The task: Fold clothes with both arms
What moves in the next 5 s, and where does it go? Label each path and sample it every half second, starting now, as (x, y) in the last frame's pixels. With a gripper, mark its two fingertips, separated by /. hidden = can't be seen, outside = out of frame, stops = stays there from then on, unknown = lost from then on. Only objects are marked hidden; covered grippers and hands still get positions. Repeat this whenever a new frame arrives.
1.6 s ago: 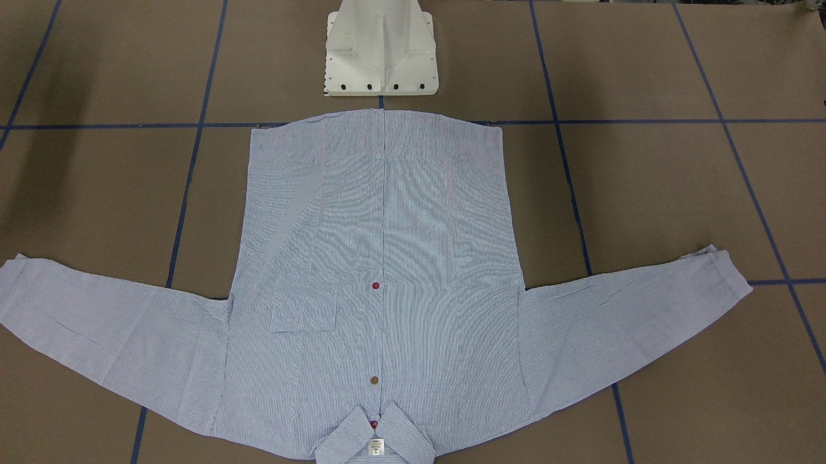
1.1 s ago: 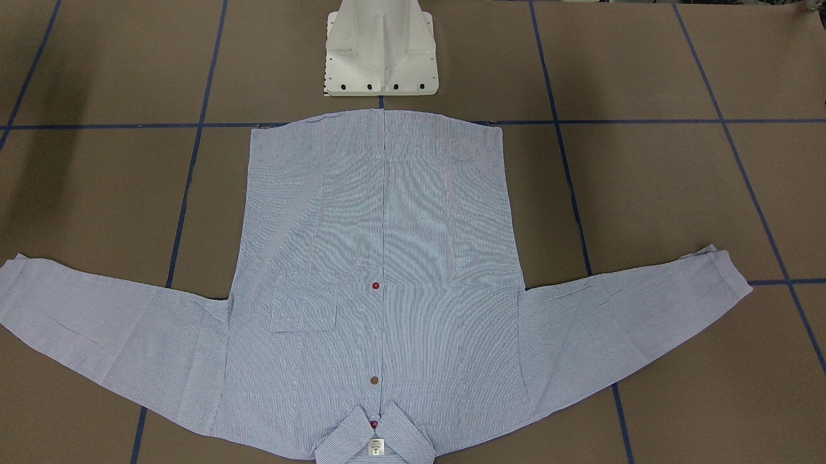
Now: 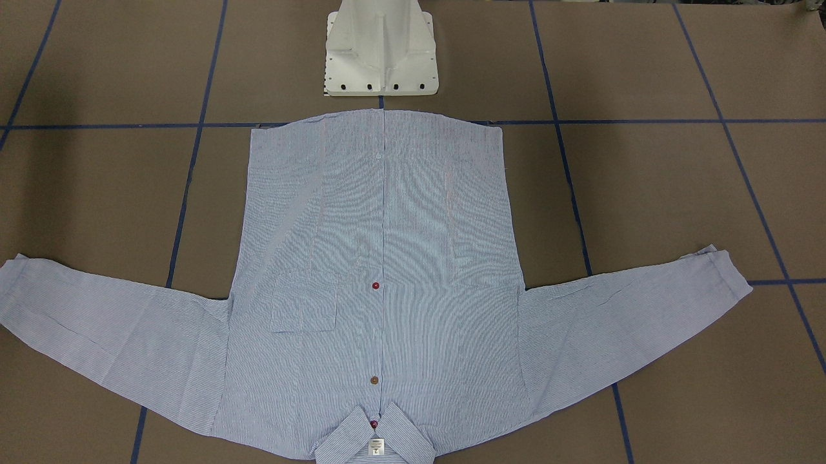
robot's right gripper: outside outside outside outside outside outside (2, 294)/outside (1, 292)/outside outside (3, 295)/(2, 295) (68, 299)/(67, 299)

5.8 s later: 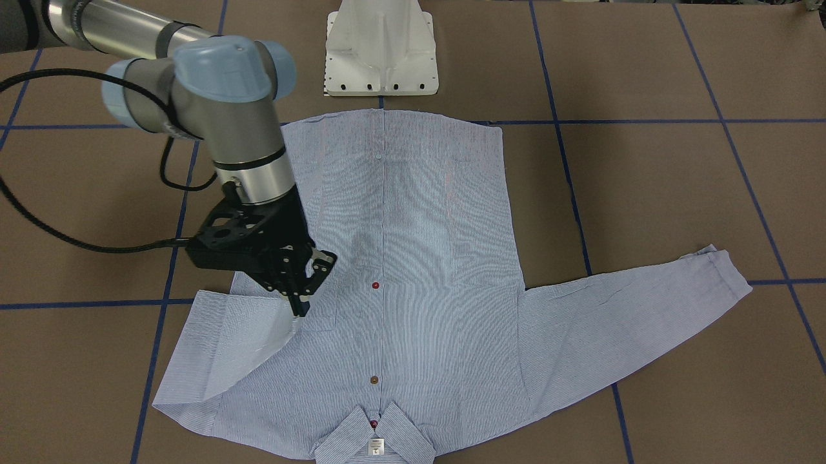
robot's left gripper: outside outside outside outside outside outside/(818, 194) (795, 236)/(751, 227) (735, 257)/(704, 253) (730, 257)/(704, 255) (732, 258)/(706, 255) (725, 261)/(710, 259)
robot's right gripper: (341, 321)/(340, 321) (416, 325)/(415, 325) (457, 308)/(455, 307) (513, 302)/(470, 291) (474, 293)/(412, 280) (288, 260)/(219, 259) (101, 210)/(27, 220) (28, 192)/outside stops

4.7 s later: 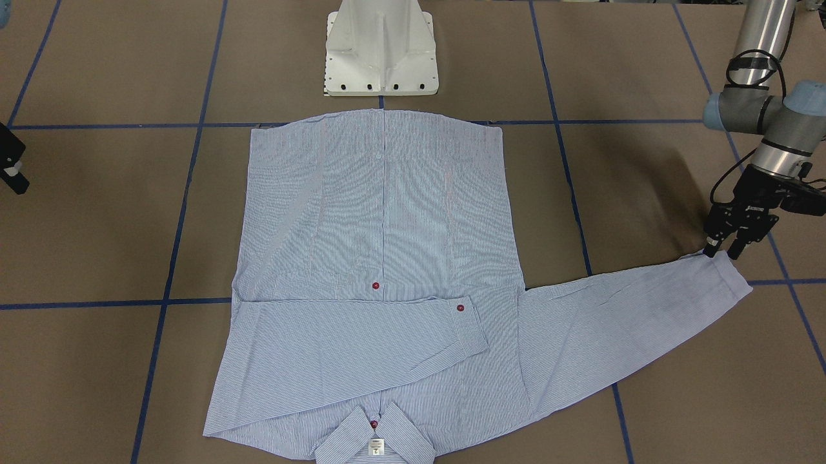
light blue striped shirt: (416, 296) (415, 296) (413, 296) (407, 295) (396, 292) (386, 290) (383, 289) stops
robot's left gripper: (731, 259)/(706, 256) (721, 261)/(713, 260) (699, 257)/(699, 257) (650, 289)/(650, 289) (518, 296)/(517, 296) (410, 278)/(410, 278) (361, 287)/(361, 287) (337, 278)/(336, 278) (309, 266)/(308, 266) (304, 256)/(267, 255) (333, 245)/(282, 240)
robot's right gripper: (23, 191)/outside (23, 191)/outside (23, 192)/outside (23, 192)/outside (22, 193)/outside (22, 195)/outside (22, 195)/outside (22, 195)/outside (21, 196)/outside (22, 196)/outside (105, 200)/(44, 206)

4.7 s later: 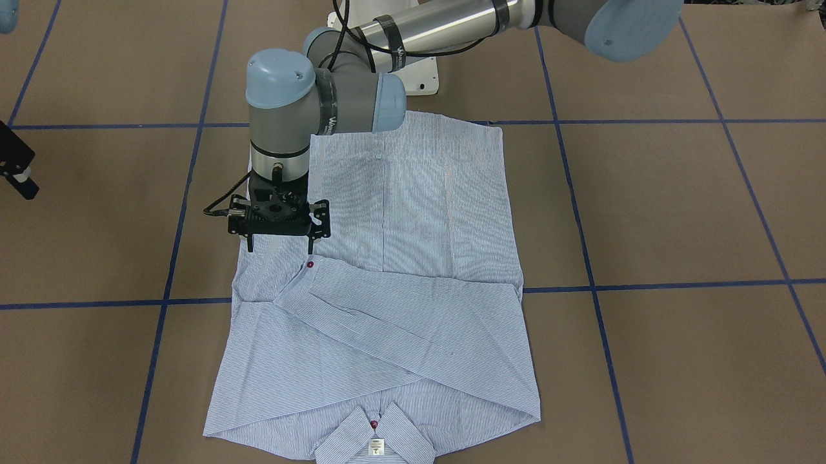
robot's left gripper: (309, 252)/(257, 249) (362, 237)/(311, 230) (468, 188)/(419, 175) (536, 149)/(491, 137) (546, 136)/(508, 127) (530, 139)/(496, 133) (504, 140)/(483, 136) stops
robot's right gripper: (33, 196)/outside (154, 198)/(97, 202) (262, 151)/(214, 153) (292, 108)/(248, 108) (281, 101)/(240, 104) (259, 106)/(218, 112) (256, 112)/(215, 118) stops

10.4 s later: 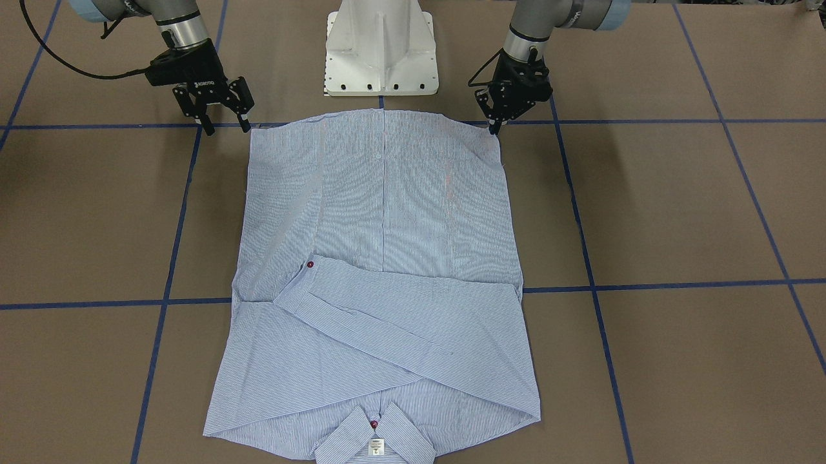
light blue striped shirt: (377, 287) (377, 287) (377, 287) (377, 287) (377, 283) (377, 273) (381, 247) (385, 221) (388, 223) (389, 245) (390, 264)
robot's left gripper: (493, 134)/(492, 134) (493, 136)/(492, 136) (493, 136)/(492, 136) (493, 136)/(493, 136) (492, 134)/(491, 134) (495, 89)/(494, 89) (518, 9)/(517, 9) (520, 99)/(520, 99) (535, 166)/(534, 166) (538, 217)/(538, 217) (536, 281)/(535, 281)
robot's right gripper: (247, 132)/(213, 134) (255, 133)/(232, 133) (259, 138)/(242, 137) (258, 137)/(252, 137) (260, 133)/(258, 133) (263, 87)/(262, 87) (240, 16)/(240, 16) (244, 62)/(244, 62) (234, 110)/(233, 110) (247, 178)/(246, 178) (246, 239)/(245, 239)

